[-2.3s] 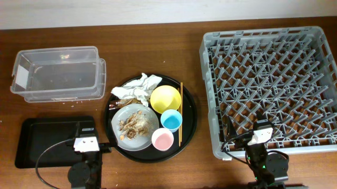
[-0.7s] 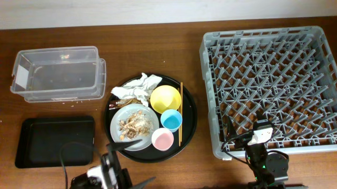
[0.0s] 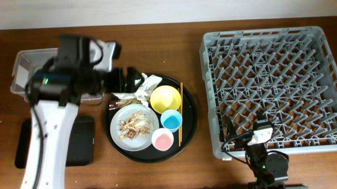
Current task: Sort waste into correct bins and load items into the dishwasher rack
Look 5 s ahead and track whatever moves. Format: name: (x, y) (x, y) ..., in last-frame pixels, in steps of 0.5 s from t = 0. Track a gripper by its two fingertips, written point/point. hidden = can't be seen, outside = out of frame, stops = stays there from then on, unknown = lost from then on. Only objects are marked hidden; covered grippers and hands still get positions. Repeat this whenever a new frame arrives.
small crumpled white napkin: (141, 93) (141, 93) (141, 93) (141, 93) (141, 92) (121, 68) (91, 71) (74, 83) stops
large crumpled white napkin: (137, 87) (137, 87) (137, 87) (137, 87) (137, 87) (137, 87) (137, 87) (137, 87) (136, 87) (113, 50) (64, 79)
robot's left gripper: (116, 83)/(142, 81) (129, 87)/(141, 84) (141, 95)/(141, 95) (133, 88)/(147, 85) (140, 98)/(142, 98) (133, 77)/(133, 77) (53, 63)/(70, 51) (137, 79)/(151, 78) (142, 90)/(142, 90) (107, 46)/(107, 46) (76, 76)/(97, 61)

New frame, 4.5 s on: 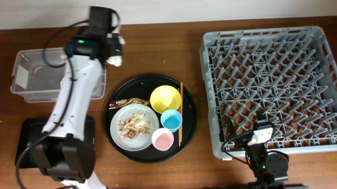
large crumpled white napkin: (113, 50) (64, 79) stops
brown and gold wrapper: (128, 103) (128, 103) (128, 103) (128, 102) (129, 100) (129, 100) hidden hidden (57, 86) stops
robot's left gripper: (107, 46)/(107, 46) (76, 76)/(97, 61) (137, 103)/(146, 92) (135, 106)/(143, 96) (135, 97)/(142, 86) (135, 103)/(141, 95) (114, 71)/(114, 71) (63, 90)/(76, 68) (121, 116)/(142, 109) (121, 117)/(143, 111) (134, 114)/(142, 100)

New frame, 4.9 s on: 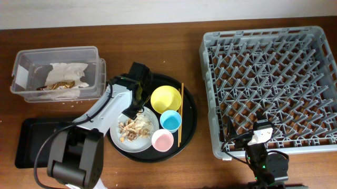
pink cup: (163, 140) (163, 140) (163, 140) (163, 140) hidden hidden hidden (262, 81) (264, 87) (267, 94) (268, 97)
blue cup: (171, 121) (171, 121) (171, 121) (171, 121) (171, 121) (171, 121) (171, 121) (171, 121) (171, 121) (171, 121) (191, 114)
robot's left gripper: (132, 115)/(141, 101) (91, 103)/(109, 82) (51, 138)/(66, 111) stops
robot's right gripper: (229, 117)/(256, 111) (229, 117)/(256, 111) (210, 133)/(220, 123) (210, 109)/(231, 104) (133, 153)/(159, 140) (149, 147)/(155, 144) (185, 86)/(186, 86) (261, 72)/(261, 72) (262, 73)/(262, 73) (283, 94)/(287, 99) (176, 113)/(185, 110)

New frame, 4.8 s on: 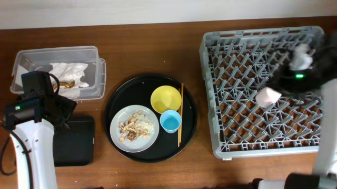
blue cup: (171, 121) (214, 105) (257, 90) (272, 93) (266, 108) (261, 123) stops
yellow bowl: (166, 100) (166, 100) (166, 100) (166, 100) (166, 100) (166, 100) (166, 100) (164, 98) (209, 89) (297, 71) (271, 46)
robot's right gripper: (265, 84)/(270, 87) (157, 129)/(165, 125) (186, 96)/(186, 96) (258, 99)/(258, 99) (267, 114)/(268, 116) (239, 95)/(249, 96) (144, 96)/(154, 94) (152, 101)/(157, 101) (171, 65)/(171, 65) (299, 70)/(299, 70) (266, 31)/(266, 31)

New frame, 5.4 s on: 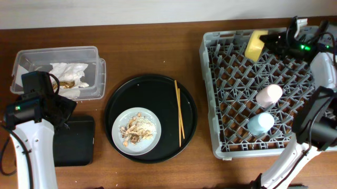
yellow bowl: (256, 45) (270, 56) (271, 57) (266, 62) stops
wooden chopstick: (180, 117) (180, 117) (180, 117) (180, 117) (180, 117) (180, 117) (179, 117) (180, 113) (198, 93) (216, 72) (224, 64)
wooden chopstick: (180, 109) (180, 109) (180, 109) (180, 109) (180, 109) (180, 109) (179, 110) (173, 111) (174, 111) (176, 110) (177, 110)
robot's right gripper: (259, 39)/(259, 39) (271, 55)/(276, 65) (271, 40)/(274, 41) (281, 53)/(282, 53) (174, 91)/(196, 86) (175, 102)/(182, 101) (173, 108)/(179, 107) (171, 113)/(175, 112) (170, 106)/(172, 106) (221, 50)/(221, 50) (220, 63)/(223, 63)

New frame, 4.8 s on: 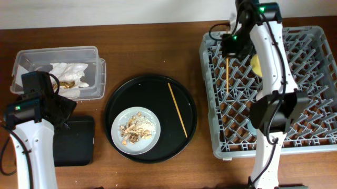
wooden chopstick: (227, 59) (221, 72) (216, 82) stops
wooden chopstick: (177, 110) (177, 110) (177, 110) (186, 99) (219, 59) (215, 76) (216, 81) stops
grey plate with food scraps: (136, 131) (136, 131) (136, 131) (136, 131) (137, 132) (137, 132) (137, 132) (137, 132) (137, 132) (130, 129) (124, 126)
robot's left gripper: (51, 138)/(66, 111) (51, 138)/(66, 111) (51, 138)/(66, 111) (51, 138)/(66, 111) (51, 138)/(66, 111) (51, 138)/(66, 111) (51, 138)/(66, 111) (102, 135)/(120, 113) (150, 123)/(163, 122) (160, 132)/(164, 131) (154, 131)/(154, 131)
robot's right gripper: (227, 56)/(227, 56) (208, 72)/(224, 72) (170, 102)/(178, 99) (177, 108)/(177, 108) (223, 49)/(223, 49) (219, 68)/(220, 68) (257, 51)/(293, 54) (290, 51)/(328, 60) stops

